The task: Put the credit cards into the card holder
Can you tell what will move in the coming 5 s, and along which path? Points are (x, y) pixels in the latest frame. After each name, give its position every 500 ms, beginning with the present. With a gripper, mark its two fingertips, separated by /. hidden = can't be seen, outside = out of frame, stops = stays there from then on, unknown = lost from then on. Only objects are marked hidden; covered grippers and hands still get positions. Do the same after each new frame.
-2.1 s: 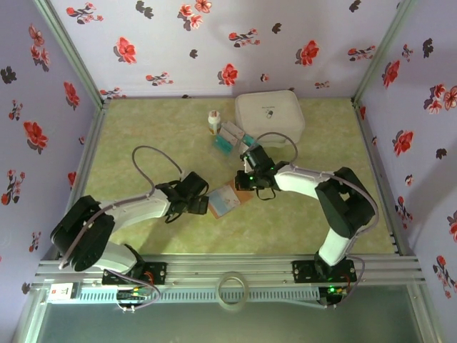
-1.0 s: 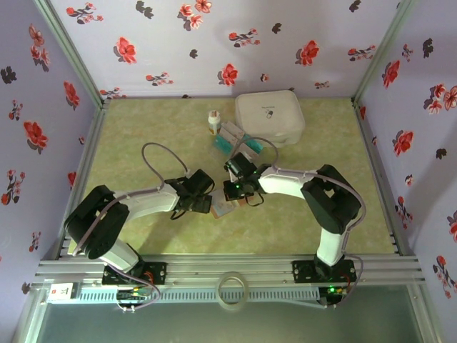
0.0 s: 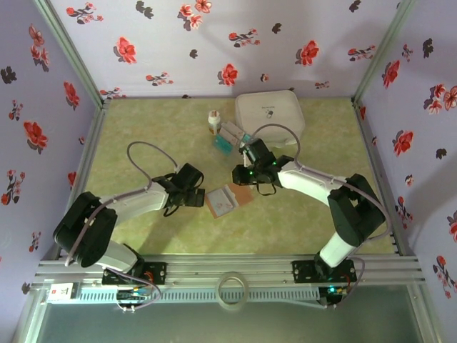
brown leather card holder: (228, 198) (228, 198) (228, 198) (227, 199) (225, 199) (223, 200) (220, 201) (220, 202) stops
white patterned credit card: (221, 202) (221, 202) (220, 202) (218, 202) (216, 202) (213, 202) (210, 202) stops
robot's left gripper: (172, 194)/(197, 196) (177, 199)/(202, 203) (177, 202)/(202, 206) (178, 202)/(202, 205) (177, 201)/(201, 205) (168, 195)/(193, 196) (171, 192)/(196, 194) (178, 194)/(202, 195) (185, 198)/(208, 199) (190, 199)/(213, 201) (195, 196)/(217, 199)
robot's right gripper: (235, 178)/(239, 178) (233, 193)/(233, 193) (232, 197)/(232, 197) (228, 200)/(228, 200) (223, 202)/(223, 202) (214, 198)/(220, 197) (234, 180)/(244, 181) (244, 189)/(253, 190) (248, 193)/(253, 193) (250, 194)/(250, 194) (248, 195)/(248, 195)

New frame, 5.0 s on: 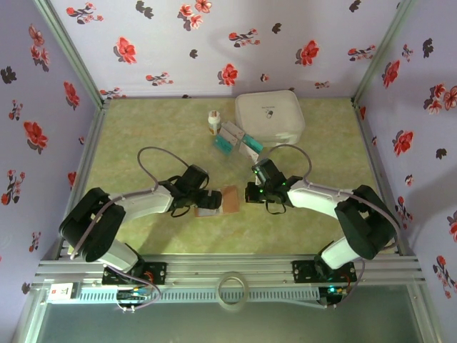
robot's left gripper: (195, 196)/(217, 199) (201, 188)/(224, 190) (219, 186)/(241, 188) (219, 193)/(241, 191) (218, 188)/(240, 188) (199, 171)/(222, 171) (173, 180)/(197, 177) (162, 182)/(186, 177) (174, 181)/(198, 179) (189, 184)/(213, 187) (193, 188)/(216, 192)
robot's right gripper: (248, 195)/(248, 195) (246, 194)/(246, 194) (246, 194)/(246, 194) (245, 195)/(250, 196) (248, 190)/(257, 191) (243, 182)/(251, 182) (214, 193)/(216, 193) (215, 200)/(215, 200) (224, 204)/(224, 204) (224, 204)/(224, 204) (227, 199)/(228, 199)

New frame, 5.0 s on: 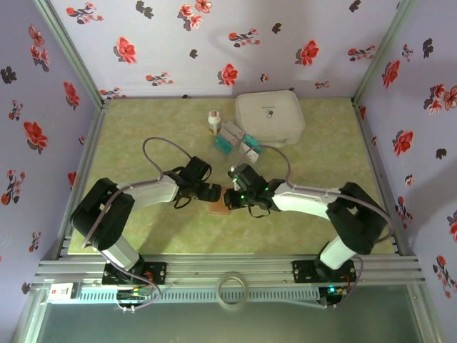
robot's right gripper: (227, 200)/(228, 200) (237, 191)/(243, 191) (238, 195)/(242, 195) (240, 196)/(240, 196) (240, 194)/(240, 194) (237, 191)/(237, 191) (233, 191)/(236, 191) (237, 192)/(240, 192) (240, 194)/(240, 194) (226, 195)/(226, 195) (224, 196)/(224, 196)

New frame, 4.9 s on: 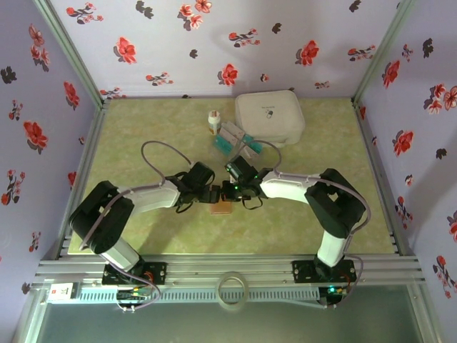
robot's left gripper: (191, 190)/(214, 192) (186, 185)/(210, 186) (186, 190)/(210, 191) (186, 190)/(210, 191) (186, 190)/(210, 191) (178, 177)/(202, 176) (148, 152)/(174, 148) (122, 163)/(150, 159) (119, 169)/(145, 165) (123, 162)/(148, 159) (124, 160)/(149, 157)
robot's right gripper: (224, 196)/(224, 196) (224, 196)/(224, 196) (223, 196)/(223, 196) (222, 197)/(222, 197) (221, 198)/(221, 198) (211, 194)/(224, 193) (254, 163)/(279, 166) (317, 161)/(344, 172) (322, 167)/(347, 176) (312, 158)/(335, 164) (309, 156)/(333, 161)

